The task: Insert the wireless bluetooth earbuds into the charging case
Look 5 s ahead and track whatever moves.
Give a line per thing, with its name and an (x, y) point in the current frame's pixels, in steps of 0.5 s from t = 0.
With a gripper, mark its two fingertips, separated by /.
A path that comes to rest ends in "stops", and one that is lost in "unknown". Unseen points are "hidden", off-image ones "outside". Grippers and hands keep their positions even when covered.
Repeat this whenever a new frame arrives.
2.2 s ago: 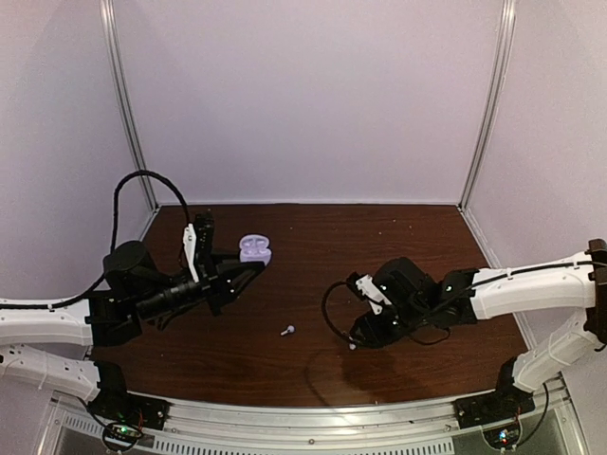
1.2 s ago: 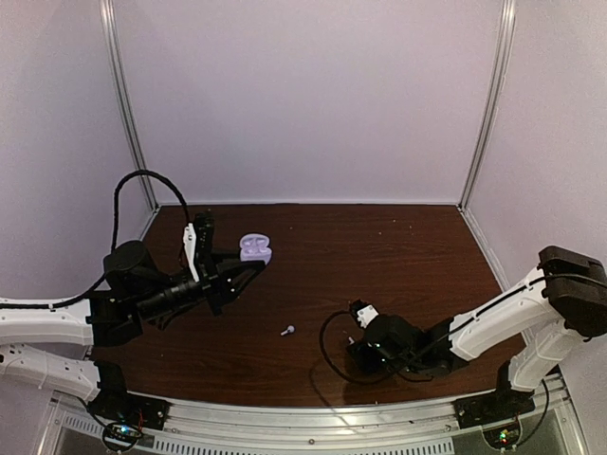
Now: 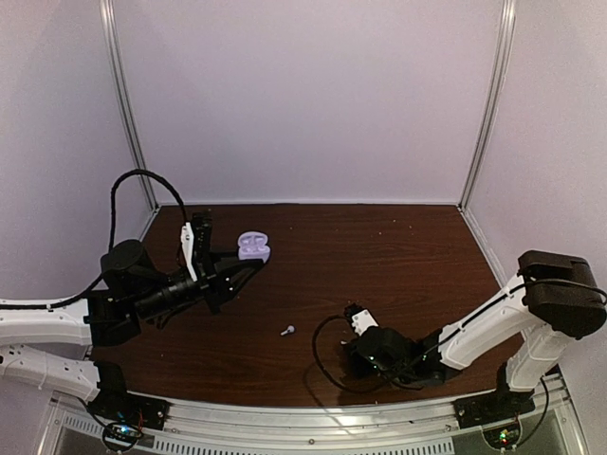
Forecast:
lavender charging case: (253, 247) (254, 248) (256, 248) (262, 251) (272, 261) (282, 287) (286, 305) (288, 315) (292, 322) (295, 325) (296, 327)
lavender earbud: (347, 344) (347, 346) (346, 347) (346, 338) (348, 321) (345, 301) (326, 313) hidden hidden hidden (308, 333)
robot's left gripper: (256, 253)/(260, 260) (257, 253)/(261, 260) (258, 254)/(262, 261) (259, 254)/(263, 261) (274, 269)/(278, 275) (283, 295)/(285, 303) (288, 312)/(288, 321) (288, 320)/(287, 330) (292, 325)/(291, 336) (294, 331)/(293, 341) (295, 332)/(293, 342)
robot's right gripper: (344, 349)/(351, 345) (344, 351)/(351, 347) (346, 352)/(349, 349) (351, 355)/(355, 353) (349, 324)/(353, 321) (351, 297)/(354, 293) (328, 315)/(330, 309) (322, 329)/(324, 323) (316, 332)/(318, 326) (314, 336)/(315, 329) (313, 338)/(314, 332)

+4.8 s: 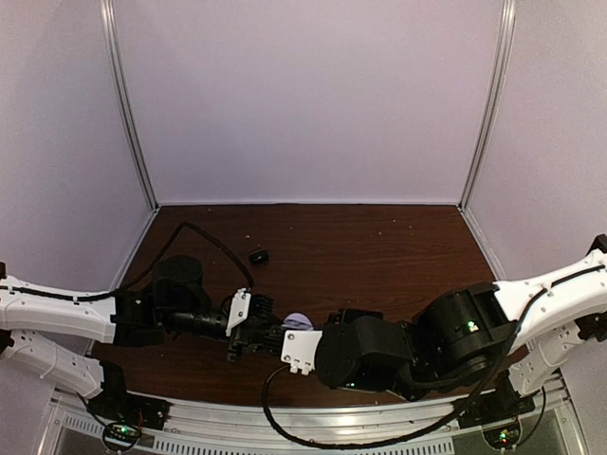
lavender charging case: (296, 327) (296, 328) (297, 330) (299, 329) (300, 330) (298, 328) (297, 323) (296, 316) (289, 295) (284, 277) (283, 278)
lavender earbud: hidden (308, 333) (306, 335) (303, 334) (301, 336) (297, 334) (296, 331) hidden hidden (293, 282) (291, 283)
robot's left gripper: (295, 331)/(293, 342) (295, 332)/(294, 343) (297, 334)/(296, 344) (299, 333)/(298, 344) (300, 336)/(298, 347) (300, 335)/(297, 346) (300, 329)/(298, 340) (299, 324)/(297, 335) (292, 296)/(293, 305) (288, 282)/(289, 292) (288, 285)/(288, 295)
robot's right gripper: (315, 335)/(316, 329) (311, 337)/(312, 331) (310, 339)/(311, 332) (307, 342)/(307, 336) (302, 344)/(302, 338) (298, 345)/(298, 331) (294, 349)/(297, 315) (283, 343)/(298, 285) (313, 269)/(361, 215) (300, 287)/(339, 243) (294, 286)/(329, 246)

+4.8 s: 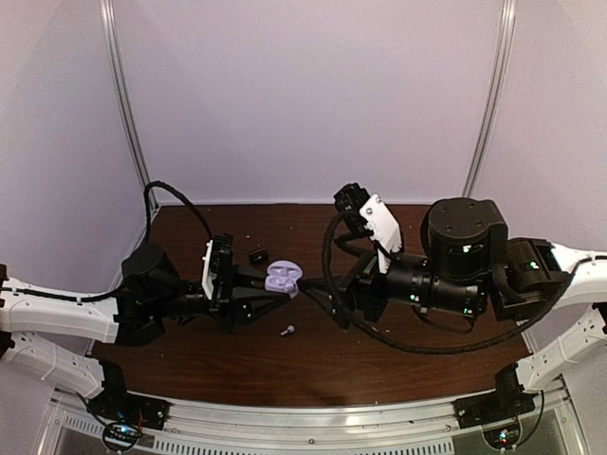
lavender charging case: (284, 278) (283, 279) (283, 279) (283, 280) (282, 280) (268, 257) (247, 252) (235, 250) stops
lavender earbud: (291, 282) (289, 283) (289, 283) (289, 285) (289, 285) (275, 260) (253, 254) (241, 252) stops
robot's left gripper: (288, 284)/(288, 294) (288, 286)/(288, 296) (288, 287)/(288, 297) (288, 286)/(287, 296) (288, 289)/(287, 299) (274, 265)/(276, 273) (242, 259)/(245, 263) (238, 257)/(241, 261) stops
robot's right gripper: (299, 282)/(335, 242) (288, 294)/(322, 253) (292, 284)/(326, 247) (297, 279)/(330, 244) (301, 274)/(335, 240) (318, 273)/(348, 238) (320, 294)/(340, 280) (291, 329)/(307, 322) (281, 342)/(296, 336) (268, 334)/(282, 327) (285, 328)/(300, 318)

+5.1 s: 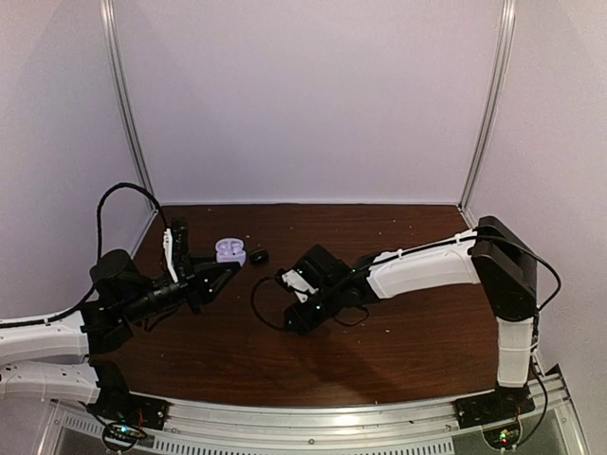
lavender earbud: hidden (289, 317) (289, 317) hidden hidden (336, 348) hidden hidden (345, 354) hidden hidden
robot's right gripper: (287, 326)/(301, 316) (288, 305)/(301, 297) (283, 314)/(294, 307) (288, 320)/(292, 316) (314, 333)/(316, 331) (342, 359)/(351, 348) (328, 350)/(337, 339) (331, 353)/(340, 342) (336, 354)/(340, 348) (346, 375)/(353, 362) (349, 372)/(354, 362)

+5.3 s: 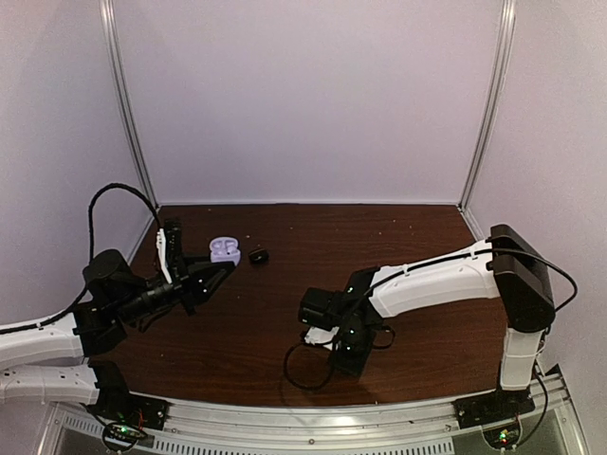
lavender charging case: (225, 251) (229, 257) (233, 263) (243, 266) (260, 262) (267, 248) (269, 245) stops
lavender earbud: (230, 252) (235, 259) (239, 266) (250, 271) (267, 266) hidden hidden hidden hidden hidden hidden
lavender earbud: hidden hidden hidden (338, 228) (309, 228) (275, 242) (268, 232) (263, 235) (262, 237) stops
robot's left gripper: (228, 257)/(232, 263) (229, 259)/(233, 265) (235, 267)/(238, 274) (244, 273)/(245, 284) (267, 274)/(268, 285) (273, 255)/(275, 264) (273, 250)/(275, 259) stops
robot's right gripper: (347, 371)/(351, 363) (350, 371)/(353, 365) (335, 343)/(338, 338) (329, 248)/(333, 243) (309, 221)/(313, 214) (269, 243)/(273, 236) (261, 232)/(266, 226) (260, 237)/(265, 230) (258, 239)/(265, 231) (257, 243)/(266, 233) (253, 247)/(268, 228)

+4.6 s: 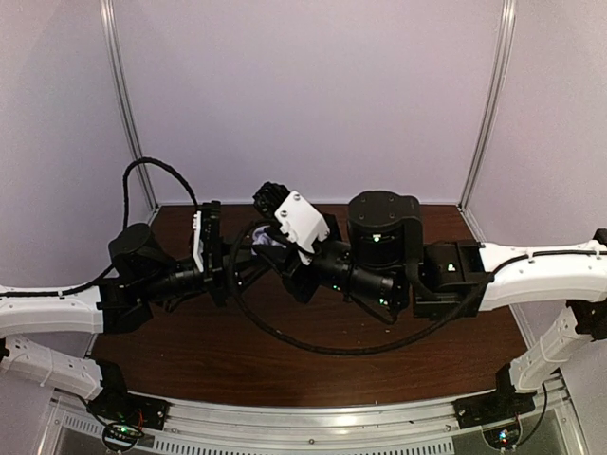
lavender charging case: (268, 243) (268, 242) (270, 245) (271, 249) (272, 251) (272, 252) (272, 252) (269, 249) (270, 255) (270, 260) (275, 262)
lavender earbud: (262, 241) (262, 241) (263, 245) (263, 249) (264, 252) (264, 253) (265, 253) (262, 250) (264, 256) (262, 261) (267, 263)
robot's left gripper: (273, 250)/(275, 258) (273, 249)/(275, 257) (273, 251)/(276, 259) (275, 255)/(277, 263) (276, 257)/(278, 266) (276, 259)/(278, 267) (276, 260)/(278, 268) (273, 257)/(275, 265) (275, 262)/(276, 271) (276, 268)/(276, 278) (280, 268)/(280, 278)
robot's right gripper: (256, 245)/(267, 231) (250, 243)/(266, 223) (256, 234)/(267, 219) (266, 244)/(273, 234) (261, 243)/(267, 235) (261, 245)/(266, 238) (262, 248)/(266, 242) (258, 252)/(268, 238) (287, 215)/(308, 189) (276, 253)/(289, 221) (269, 250)/(283, 222)

